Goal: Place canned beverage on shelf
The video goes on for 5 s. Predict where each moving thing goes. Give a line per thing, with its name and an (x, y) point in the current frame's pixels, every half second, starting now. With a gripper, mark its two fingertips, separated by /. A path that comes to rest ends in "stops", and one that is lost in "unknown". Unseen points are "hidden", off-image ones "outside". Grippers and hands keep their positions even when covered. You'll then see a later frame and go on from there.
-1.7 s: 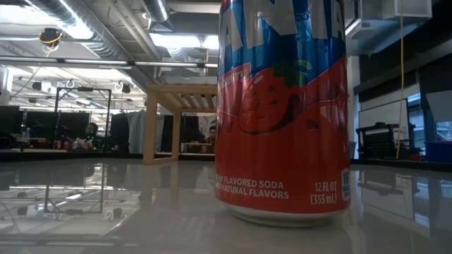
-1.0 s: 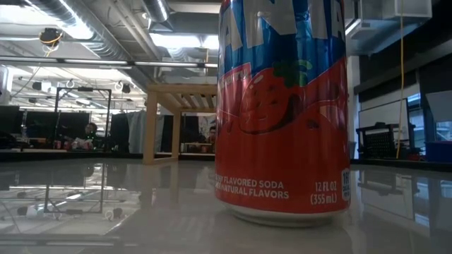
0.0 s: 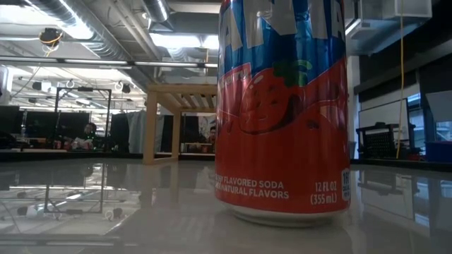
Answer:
robot's left gripper: outside outside outside (277, 16)/outside (281, 40)/(290, 27) (282, 45)/(291, 33) (282, 52)/(292, 42) (280, 57)/(291, 46) (277, 59)/(291, 48) (275, 40)/(288, 26) outside

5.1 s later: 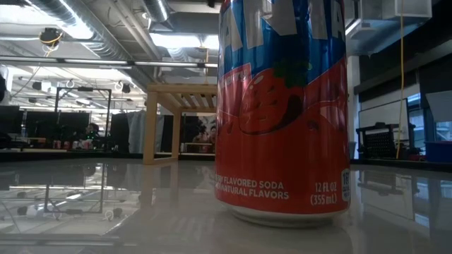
white Celsius can: hidden hidden hidden hidden hidden hidden hidden (40, 75) (64, 85) (104, 101) (115, 99)
robot's left gripper: outside (134, 4)/outside (59, 5)/outside (53, 19)/outside (24, 60)/outside (4, 81)/outside outside (17, 62)/outside (104, 65)/(66, 52) (128, 73)/(85, 60) (136, 72)/(89, 57)

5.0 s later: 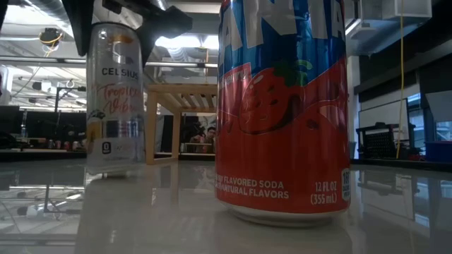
white Celsius can: (115, 99) (112, 102) (112, 102) (112, 102) (112, 102) (112, 102) (135, 70) hidden hidden hidden hidden
robot's left gripper: (136, 72)/(89, 57) (148, 54)/(94, 38) outside (111, 37)/outside (116, 52)/(142, 24) (113, 69)/(136, 46) (133, 70)/(139, 61) outside outside (236, 30)/(237, 21) (239, 49)/(240, 40)
robot's right gripper: outside outside outside outside outside outside outside outside outside outside outside/(330, 6)

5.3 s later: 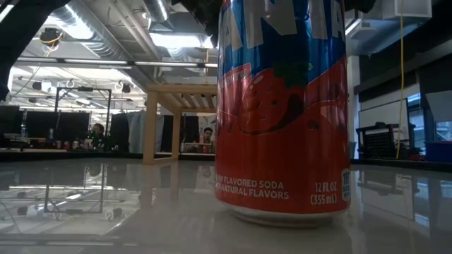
robot's left gripper: (240, 50)/(240, 42) (243, 48)/(243, 38) (242, 43)/(243, 34) outside outside outside outside outside outside outside outside
robot's right gripper: outside/(330, 6) outside/(330, 6) outside/(328, 6) outside outside outside outside stops

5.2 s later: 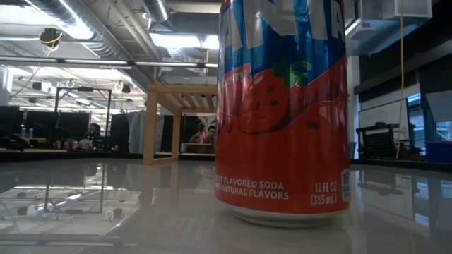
white Celsius can: hidden hidden hidden (409, 86) (388, 103) (376, 114) stops
robot's left gripper: outside outside outside outside outside outside outside outside outside (285, 44)/(307, 10) (295, 71)/(321, 40)
robot's right gripper: outside outside outside (422, 31)/(381, 45) (401, 61)/(362, 68) (407, 56)/(347, 68) outside outside outside/(443, 12) outside/(451, 94) (421, 82)/(413, 90)

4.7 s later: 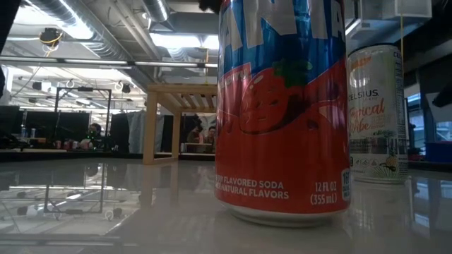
robot's left gripper: (278, 60)/(301, 31) (315, 75)/(340, 35) (342, 73)/(366, 27) (345, 84)/(369, 41) (346, 78)/(371, 22) (318, 87)/(341, 48) (331, 33)/outside (340, 27)/outside (348, 48)/(383, 3) (353, 82)/(390, 48) (352, 90)/(379, 67)
robot's right gripper: outside/(438, 95) (416, 88)/(406, 92) (411, 86)/(402, 89) (402, 81)/(393, 82) (396, 86)/(391, 81) (401, 77)/(388, 79) (416, 73)/(398, 79) (439, 15)/(412, 48) (447, 10)/(417, 45) stops

